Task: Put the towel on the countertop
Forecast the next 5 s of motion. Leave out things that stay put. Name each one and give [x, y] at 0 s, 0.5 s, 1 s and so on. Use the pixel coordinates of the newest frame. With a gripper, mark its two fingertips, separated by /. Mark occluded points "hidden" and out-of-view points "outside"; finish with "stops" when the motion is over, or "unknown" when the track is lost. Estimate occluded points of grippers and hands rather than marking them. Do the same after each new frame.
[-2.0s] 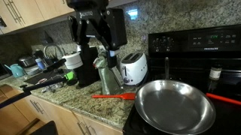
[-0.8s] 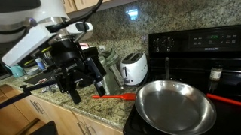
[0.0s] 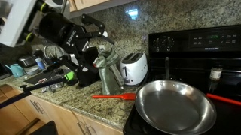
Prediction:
gripper: [113, 45]/[98, 71] [114, 26]/[107, 53] [114, 27]/[107, 54] [106, 42]/[102, 63] [102, 57]/[99, 74] [94, 67]/[92, 82] [90, 77]/[87, 91] [95, 91]/[86, 105] [91, 86]/[80, 97] [102, 61]/[90, 73] [93, 78]/[75, 86]

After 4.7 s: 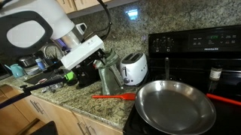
gripper: [103, 65]/[89, 76] [86, 81]/[66, 89] [82, 77]/[62, 83] [84, 77]/[64, 81] [68, 79]/[46, 78] [82, 71]/[64, 73] [93, 71]/[78, 78] [101, 64]/[88, 71] [109, 66]/[97, 73] [109, 67]/[96, 74] [116, 75]/[103, 81]

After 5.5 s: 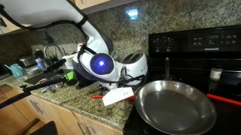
green towel: [110, 72] [110, 72] [110, 72] [110, 71] [110, 70] [110, 69] [110, 65] [111, 59] [110, 55] [108, 63] [107, 73]
red lid: hidden hidden hidden hidden hidden hidden [105, 65] [105, 65] [105, 64] [108, 62] [110, 60]
gripper: [121, 85]/[108, 90] [118, 92]/[105, 97] [113, 90]/[101, 95] [116, 84]/[104, 89] [114, 83]/[106, 87] [112, 81]/[111, 82] [114, 71]/[114, 71] [115, 62]/[114, 62] [115, 48]/[115, 48] [108, 61]/[108, 61] [103, 84]/[102, 84]

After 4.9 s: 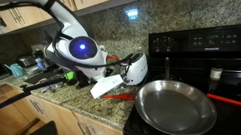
green towel: [108, 72] [107, 74] [106, 73] [104, 72] [103, 71] [102, 71] [100, 71] [99, 71] [95, 69] [90, 67] [89, 67]
gripper: [102, 81]/[102, 82] [103, 86]/[102, 87] [101, 85]/[101, 85] [96, 78]/[95, 78] [94, 74]/[93, 74] [93, 74]/[93, 74] [90, 73]/[90, 74] [88, 73]/[88, 73] [82, 66]/[82, 67] [78, 62]/[77, 62] [77, 61]/[76, 62]

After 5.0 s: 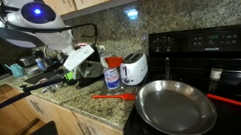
green towel: [89, 67] [84, 64] [81, 67] [82, 71] [90, 69] [95, 71] [98, 78] [101, 96] [106, 106] [108, 107] [108, 106]
gripper: [77, 61]/[76, 62] [68, 55]/[68, 55] [66, 52]/[65, 53] [69, 51]/[68, 51] [78, 42]/[77, 42] [80, 37]/[79, 38] [82, 47]/[81, 48] [88, 69]/[87, 69] [96, 90]/[96, 90] [103, 97]/[103, 97] [110, 105]/[105, 108]

